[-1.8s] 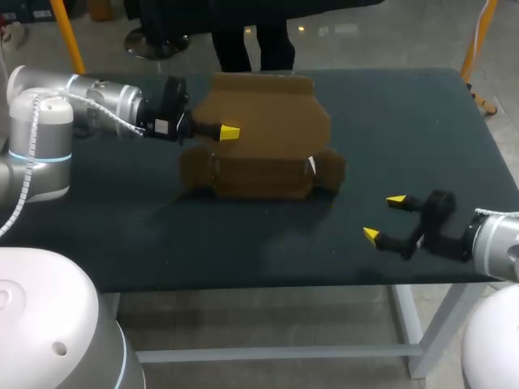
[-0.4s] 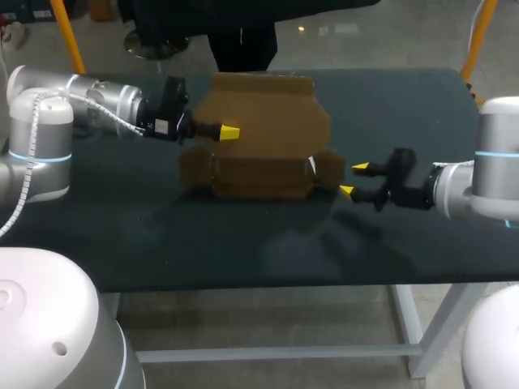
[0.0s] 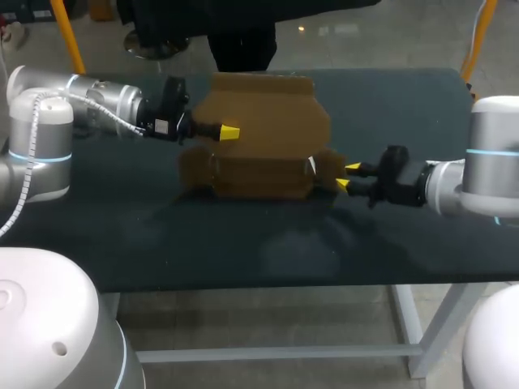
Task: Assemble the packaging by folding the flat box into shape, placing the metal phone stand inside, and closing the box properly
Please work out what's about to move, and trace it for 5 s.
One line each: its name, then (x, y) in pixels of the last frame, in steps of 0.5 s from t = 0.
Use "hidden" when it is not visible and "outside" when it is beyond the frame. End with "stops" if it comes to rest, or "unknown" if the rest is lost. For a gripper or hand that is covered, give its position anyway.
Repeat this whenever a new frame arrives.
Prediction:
robot's right gripper: (347, 176) (339, 174) (336, 175) (331, 176) (322, 179) (320, 186) (325, 193) (318, 196) (328, 198) (337, 200) (336, 200)

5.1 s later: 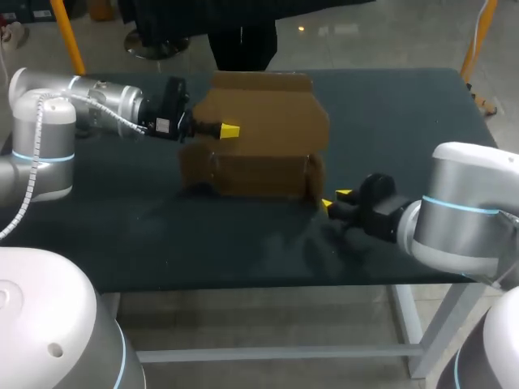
robot's right gripper: (336, 200) (333, 198) (322, 191) (308, 189) (299, 189) (309, 196) (325, 193) (319, 182) (308, 179) (306, 178) (303, 176)

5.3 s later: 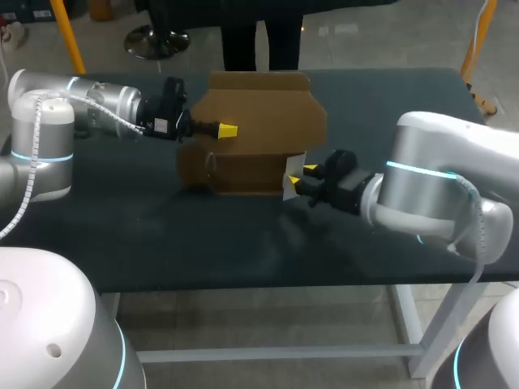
brown cardboard box: (253, 135) (253, 135) (253, 135) (253, 135) (253, 135) (253, 135) (257, 142) (264, 161) (272, 161) (280, 156) (288, 152)
robot's left gripper: (230, 130) (231, 130) (231, 130) (231, 129) (230, 129) (230, 129) (231, 133) (225, 146) (212, 157) (196, 160) (181, 165)
robot's right gripper: (303, 175) (302, 174) (302, 173) (302, 172) (302, 169) (302, 167) (300, 168) (311, 168) (317, 169) stops

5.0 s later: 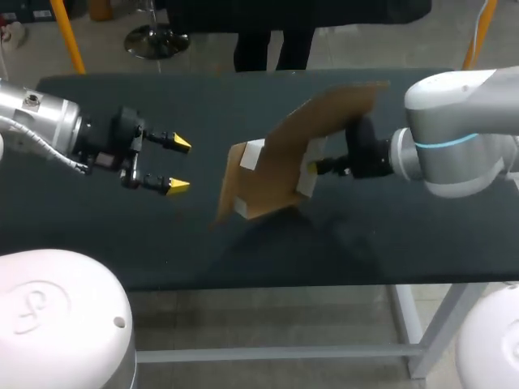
brown cardboard box: (288, 152) (288, 142) (288, 132) (278, 134) (268, 139) (267, 148) (266, 162) (270, 167) (274, 169) (271, 178) (269, 180)
robot's left gripper: (181, 165) (178, 165) (185, 166) (183, 171) (183, 171) (182, 172) (181, 176) stops
robot's right gripper: (315, 167) (314, 167) (323, 168) (325, 177) (324, 182) (326, 190) (327, 201) (333, 207) (337, 207) (332, 210) (329, 212)

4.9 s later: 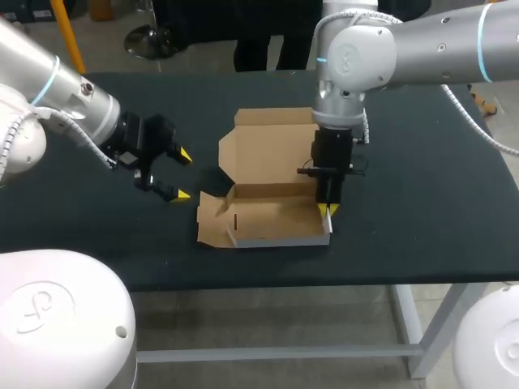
brown cardboard box: (269, 180) (268, 180) (269, 179) (270, 178) (271, 177) (274, 176) (277, 174) (278, 173) (271, 173) (267, 174) (266, 176)

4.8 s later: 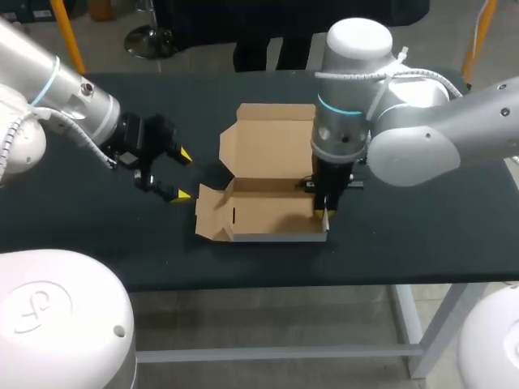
robot's left gripper: (183, 177) (183, 177) (183, 177) (182, 171) (178, 179) (174, 184) (180, 196) (188, 203) (200, 208) (213, 196) (220, 196)

